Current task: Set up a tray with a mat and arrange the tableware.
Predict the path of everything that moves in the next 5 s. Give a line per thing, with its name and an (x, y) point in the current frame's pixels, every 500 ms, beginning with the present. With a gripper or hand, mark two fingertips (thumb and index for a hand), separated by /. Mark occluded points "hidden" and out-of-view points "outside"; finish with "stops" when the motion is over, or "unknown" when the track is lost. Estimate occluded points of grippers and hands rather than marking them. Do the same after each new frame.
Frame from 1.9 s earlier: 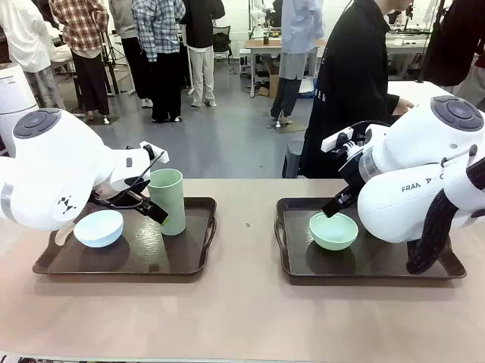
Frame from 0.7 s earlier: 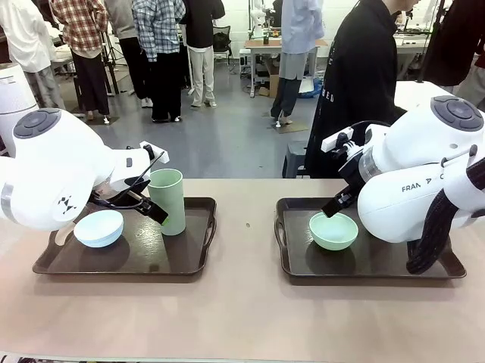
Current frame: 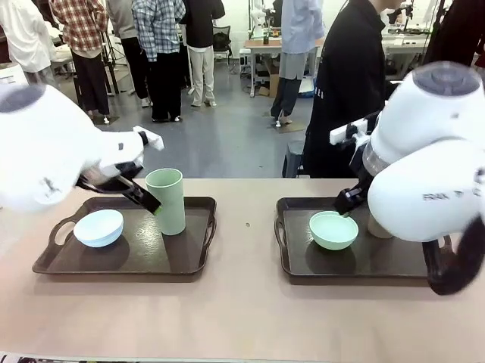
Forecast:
beige cloth mat: hidden (426, 104) (412, 104) (383, 111) (344, 120) (330, 133) (343, 143) (349, 148) (349, 150) (347, 150) (342, 147)
hand on the left: outside (427, 96)/(435, 104) (416, 99)/(427, 110) (368, 105)/(374, 112) (323, 113)/(324, 120) (306, 121)/(305, 129) (315, 131)/(312, 139) (319, 136)/(316, 144) (319, 137)/(315, 145) (316, 136)/(313, 144) (311, 130)/(309, 139)
hand on the right: outside (418, 89)/(427, 95) (418, 96)/(429, 103) (392, 102)/(402, 110) (359, 111)/(367, 115) (349, 123)/(356, 125) (364, 134)/(371, 136) (371, 139)/(378, 142) (371, 141)/(379, 144) (369, 142)/(377, 145) (364, 140)/(372, 144)
robot's left gripper: (155, 211)/(130, 195) (114, 244)/(86, 229) (112, 186)/(90, 188) (68, 155)/(65, 185) (72, 145)/(78, 181) (73, 142)/(84, 178) (73, 142)/(83, 178) (73, 142)/(83, 178) (73, 142)/(83, 178) (73, 142)/(83, 178) (76, 136)/(85, 171)
robot's right gripper: (382, 198)/(346, 214) (441, 241)/(391, 256) (425, 197)/(389, 193) outside outside outside outside outside outside outside outside

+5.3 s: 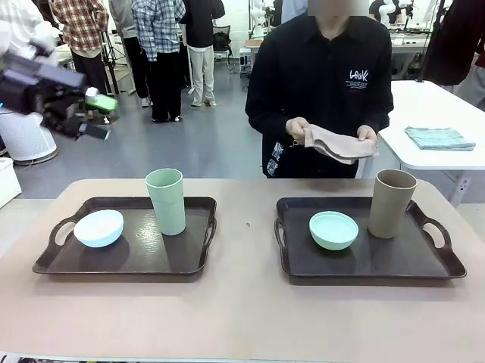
beige cloth mat: (339, 144) (333, 138) (331, 135) (333, 139) (335, 143) (337, 146) (340, 148) (342, 149) (337, 133) (328, 141) (323, 150)
hand on the left: (309, 126)/(307, 135) (327, 110)/(322, 115) (339, 105)/(330, 112) (338, 106)/(333, 114) (337, 107)/(336, 117) (329, 107)/(330, 118) (310, 108)/(314, 118) (290, 108)/(297, 117) (279, 108)/(284, 116) (272, 117)/(276, 125) (284, 126)/(287, 135)
hand on the right: (361, 138)/(369, 143) (350, 127)/(357, 137) (345, 100)/(352, 113) (343, 105)/(350, 115) (340, 110)/(348, 117) (346, 112)/(352, 118) (364, 109)/(366, 117) (381, 107)/(380, 117) (399, 100)/(397, 109) (389, 122)/(389, 130) (370, 142)/(368, 153)
robot's left gripper: (112, 110)/(108, 137) (153, 112)/(135, 126) (171, 117)/(153, 131) (251, 128)/(226, 136) (238, 132)/(214, 140) (276, 175)/(246, 169) (276, 175)/(246, 169) (280, 182)/(250, 172) (297, 184)/(261, 178) (355, 197)/(311, 191) (350, 191)/(307, 186)
robot's right gripper: outside outside outside outside outside outside outside outside outside (453, 157)/(465, 173) (453, 154)/(467, 170)

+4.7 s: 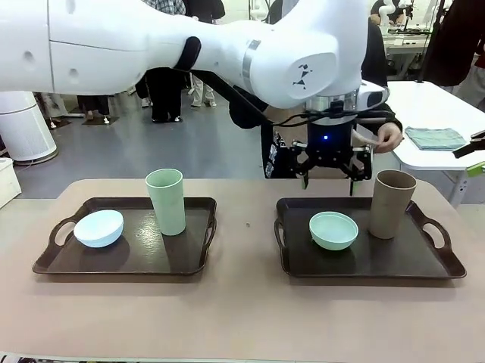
beige cloth mat: (324, 149) (325, 146) (329, 136) (333, 127) (318, 132) (313, 130) (319, 130) (320, 133) (316, 135) (316, 140) (323, 141)
hand on the left: (277, 123)/(280, 132) outside outside outside outside outside (329, 77)/(324, 84) (326, 84)/(321, 90) (325, 93)/(319, 98) (291, 98)/(288, 105) (272, 99)/(270, 107)
hand on the right: (381, 138)/(377, 149) (368, 132)/(366, 142) (361, 106)/(359, 114) (355, 81)/(352, 87) (356, 97)/(358, 104) (340, 83)/(340, 91) (332, 82)/(329, 89) (332, 89)/(327, 95) (334, 93)/(328, 101) (351, 100)/(343, 109) (380, 96)/(375, 106)
robot's left gripper: (351, 193)/(308, 187) (352, 192)/(308, 188) (351, 184)/(307, 184) (344, 191)/(302, 191) (339, 199)/(299, 199) (338, 212)/(299, 210) (324, 215)/(287, 213) (320, 222)/(284, 220) (328, 226)/(292, 225) (321, 230)/(305, 230) (316, 230)/(312, 230)
robot's right gripper: (456, 156)/(468, 173) (437, 158)/(456, 173) (422, 180)/(444, 193) (415, 187)/(440, 199) (406, 197)/(432, 210) (393, 196)/(413, 211) (383, 200)/(404, 215) (383, 203)/(407, 217) (376, 205)/(400, 220) (371, 214)/(387, 223) (369, 211)/(391, 224)

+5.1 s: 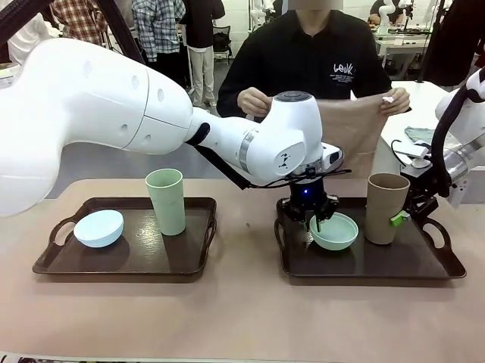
mint green bowl: (333, 231) (339, 225) (352, 154) (350, 128) (350, 132) (350, 134) (350, 134) (350, 134) (350, 134) (345, 145) (339, 170)
tall brown cup: (385, 208) (389, 204) (446, 144) (468, 116) (462, 123) (460, 126) (460, 126) (460, 126) (460, 126) (456, 136) (442, 159)
beige cloth mat: (324, 141) (321, 121) (327, 125) (345, 141) (361, 202) (372, 243) (375, 253) stops
hand on the left: (270, 99)/(268, 107) (264, 69)/(260, 76) (267, 79)/(258, 83) (284, 116)/(276, 123) (293, 196)/(287, 204) (288, 225)/(284, 237) (282, 204)/(276, 217) (282, 191)/(273, 199) (276, 179)/(271, 189) (277, 163)/(276, 172) (287, 159)/(286, 167)
hand on the right: (386, 95)/(382, 105) (397, 66)/(394, 75) (408, 73)/(406, 80) (435, 107)/(443, 113) (463, 195)/(472, 203) (464, 227)/(479, 241) (430, 204)/(442, 217) (406, 193)/(414, 196) (391, 177)/(392, 183) (371, 159)/(367, 166) (369, 159)/(368, 165)
robot's left gripper: (314, 230)/(314, 230) (317, 227)/(315, 227) (323, 156)/(321, 156) (319, 128)/(317, 128) (319, 133)/(317, 133) (319, 133)/(317, 133) (319, 133)/(317, 133) (319, 133)/(317, 133) (319, 133)/(317, 133) (319, 135)/(317, 135) (315, 187)/(314, 187)
robot's right gripper: (371, 214)/(387, 223) (377, 212)/(386, 218) (420, 150)/(452, 167) (445, 124)/(483, 146) (438, 131)/(475, 152) (439, 130)/(476, 151) (439, 130)/(476, 151) (439, 130)/(476, 151) (439, 130)/(476, 151) (439, 131)/(475, 152) (412, 180)/(441, 200)

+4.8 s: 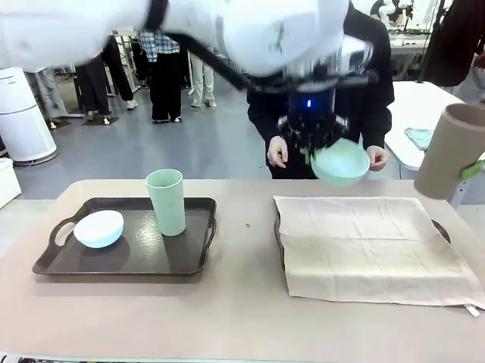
mint green bowl: (339, 162) (339, 183) (339, 203) (343, 219) (341, 227) (339, 227) (336, 228) stops
tall brown cup: (451, 150) (429, 173) (406, 195) (402, 211) stops
light blue folded cloth: (439, 139) (439, 139) (439, 139) (439, 139) (439, 139) (440, 139) (440, 139) (441, 139) (437, 137) (423, 127) (411, 106)
hand on the left: (286, 160)/(284, 167) (289, 158)/(288, 166) (292, 157)/(293, 164) outside (380, 141)/(383, 148) (406, 141)/(408, 148) (433, 140)/(433, 147) (453, 139)/(453, 146) (444, 134)/(445, 142) (428, 124)/(431, 133) (413, 104)/(419, 111)
hand on the right: (372, 161)/(371, 167) (365, 157)/(363, 163) (358, 152)/(355, 159) (368, 137)/(372, 141) (398, 121)/(403, 123) (404, 122)/(410, 123) (410, 123)/(416, 124) (417, 124)/(423, 126) (419, 123)/(426, 126) (410, 115)/(419, 117) (402, 97)/(413, 98)
robot's left gripper: (313, 164)/(311, 164) (317, 190)/(316, 190) (317, 202)/(315, 202) (321, 218)/(319, 217) (324, 224)/(314, 222) (327, 223)/(309, 221) (333, 219)/(312, 216) (323, 180)/(300, 178) (267, 161)/(244, 152) (256, 162)/(233, 152) (261, 160)/(239, 151)
robot's right gripper: (426, 159)/(459, 179) (408, 183)/(437, 203) (384, 197)/(412, 217) (381, 214)/(409, 232) (383, 214)/(413, 234) (384, 212)/(415, 233) (411, 211)/(436, 230) (443, 176)/(463, 194) outside outside outside

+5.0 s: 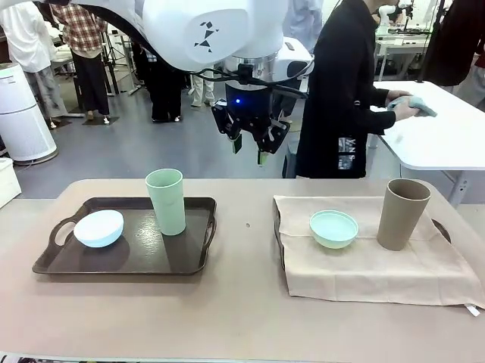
light blue folded cloth: (411, 106) (401, 113) (370, 120) (337, 124) (310, 122) (284, 120) (256, 115) (219, 110) (196, 120) (176, 131) (155, 139)
hand on the left: (413, 104)/(419, 111) (392, 102)/(392, 113) (357, 106)/(353, 118) (322, 108)/(316, 121) (298, 105)/(292, 116) (277, 101)/(271, 109) (253, 96)/(248, 102) (222, 92)/(215, 98) (198, 101)/(190, 107) (172, 110)/(164, 116) (145, 117)/(137, 124)
hand on the right: (402, 97)/(413, 98) (397, 101)/(409, 104) (379, 107)/(387, 111) (353, 112)/(361, 115) (326, 114)/(332, 119) (300, 116)/(303, 122) (270, 115)/(271, 123) (231, 108)/(229, 116) (209, 120)/(209, 127) (195, 131)/(197, 138) (177, 135)/(181, 143)
robot's left gripper: (261, 160)/(239, 151) (220, 151)/(196, 142) (70, 192)/(43, 185) (85, 177)/(60, 172) (81, 157)/(68, 165) (78, 119)/(70, 143) (48, 85)/(59, 129) (57, 123)/(60, 168) (56, 131)/(55, 174) (53, 139)/(49, 180) (53, 137)/(50, 178)
robot's right gripper: outside outside (474, 154)/(459, 164) (468, 151)/(467, 153) outside outside outside outside outside outside outside

